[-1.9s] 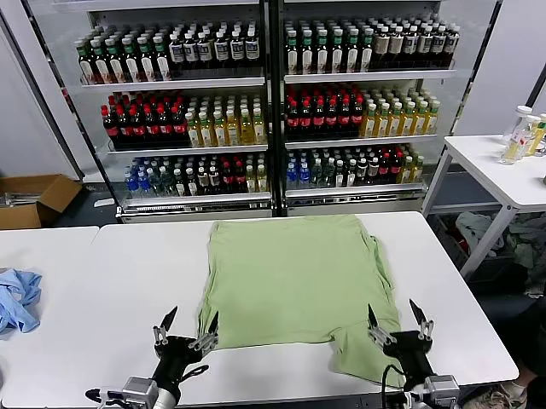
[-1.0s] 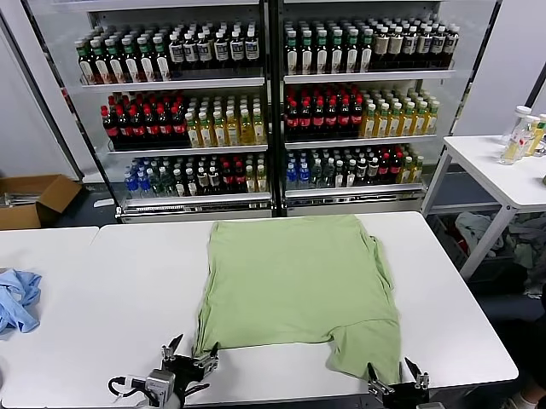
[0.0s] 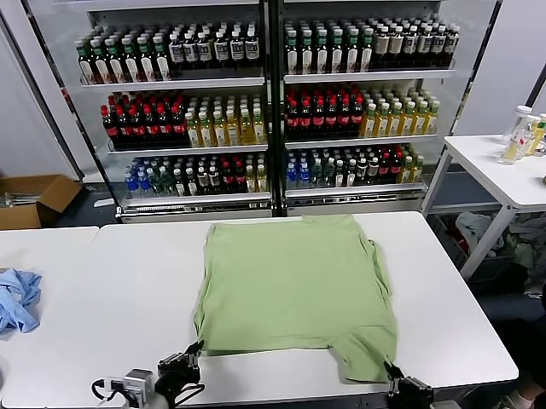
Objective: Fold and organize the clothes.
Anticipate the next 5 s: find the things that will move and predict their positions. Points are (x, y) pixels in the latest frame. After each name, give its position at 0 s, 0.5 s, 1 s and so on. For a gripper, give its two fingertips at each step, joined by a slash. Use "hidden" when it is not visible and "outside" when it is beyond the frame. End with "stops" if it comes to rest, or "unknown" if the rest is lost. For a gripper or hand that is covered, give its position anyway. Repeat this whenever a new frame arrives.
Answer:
light green shirt: (297, 291) (294, 278) (293, 266) (293, 264) (293, 264) (293, 264) (293, 268) (293, 287) (296, 312) stops
robot's left gripper: (198, 339)/(200, 339) (192, 313)/(194, 313) (200, 288)/(201, 288) (202, 275)/(207, 275) (189, 279)/(212, 281) (196, 291)/(215, 292) (209, 299)/(212, 299) (195, 320)/(197, 321) (168, 328)/(183, 330) (161, 293)/(194, 296) (177, 270)/(207, 273)
robot's right gripper: (393, 351)/(390, 351) (399, 302)/(397, 303) (384, 257)/(381, 257) (372, 242)/(365, 244) (388, 266)/(362, 272) (390, 288)/(366, 293) (383, 297)/(377, 298) (394, 328)/(391, 328) (407, 314)/(389, 319) (396, 263)/(364, 269) (368, 240)/(340, 243)

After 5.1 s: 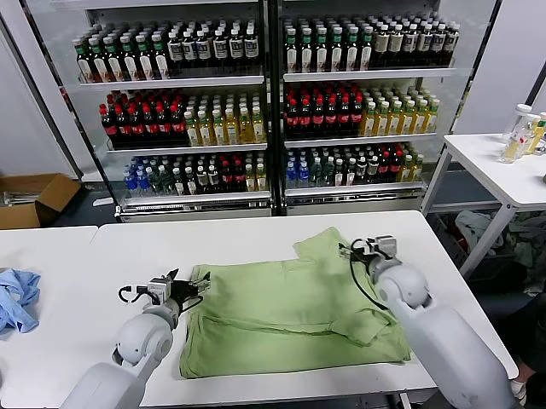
light green shirt: (296, 312) (296, 312) (296, 311) (295, 309) (296, 312) (297, 321) (299, 328) (300, 331) (289, 329) (260, 325) (231, 322)
robot's left gripper: (178, 268)/(208, 271) (187, 268)/(204, 270) (198, 271)/(200, 271) (200, 263)/(201, 263) (190, 262)/(191, 262) (188, 281)/(190, 282) (191, 298)/(200, 299) (185, 313)/(213, 317) (195, 323)/(208, 326) (193, 324)/(195, 324) (125, 302)/(127, 302)
robot's right gripper: (363, 237)/(336, 241) (348, 240)/(331, 242) (339, 243)/(337, 243) (344, 233)/(342, 233) (363, 235)/(361, 236) (382, 266)/(380, 266) (391, 297)/(383, 297) (401, 305)/(372, 308) (406, 304)/(372, 308) (409, 300)/(374, 303) (407, 292)/(372, 297)

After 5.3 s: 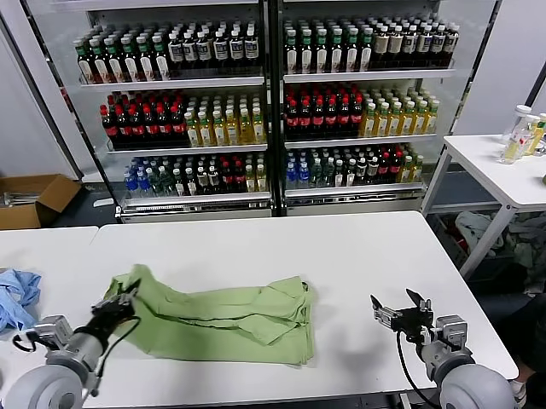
light green shirt: (214, 320) (243, 321) (257, 323) (258, 324) (258, 324) (258, 324) (259, 324) (259, 323) (229, 313) (103, 271) (148, 291)
robot's left gripper: (136, 281)/(138, 281) (216, 284)/(218, 284) (266, 291)/(271, 290) (282, 293)/(304, 294) (231, 292)/(261, 294) (192, 310)/(223, 310) (209, 319)/(225, 315) (223, 317)/(224, 316) (198, 298)/(199, 297) (95, 248)/(97, 247) (146, 266)/(149, 267)
robot's right gripper: (406, 290)/(371, 295) (404, 287)/(370, 292) (402, 285)/(369, 290) (400, 285)/(367, 290) (396, 285)/(363, 290) (398, 284)/(365, 289) (400, 284)/(367, 289) (403, 284)/(369, 289) (405, 282)/(371, 287) (400, 279)/(366, 284) (401, 280)/(367, 285)

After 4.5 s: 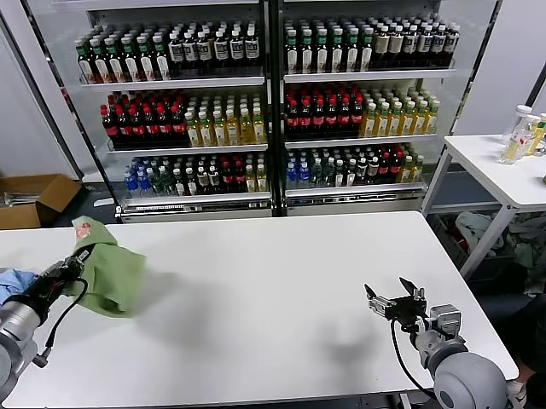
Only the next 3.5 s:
light green shirt: (103, 271) (148, 291) (186, 286) (213, 288) (219, 294) (219, 294) (219, 293) (235, 285)
robot's left gripper: (95, 248)/(97, 247) (146, 266)/(149, 267) (221, 276)/(223, 277) (258, 273)/(272, 281) (240, 264)/(272, 274) (169, 264)/(203, 264) (149, 273)/(185, 269) (143, 275)/(179, 271)
robot's right gripper: (400, 279)/(366, 284) (401, 280)/(367, 285) (402, 281)/(368, 287) (400, 280)/(366, 285) (367, 277)/(334, 282) (302, 278)/(272, 279) (268, 279)/(251, 277) (271, 273)/(268, 273)

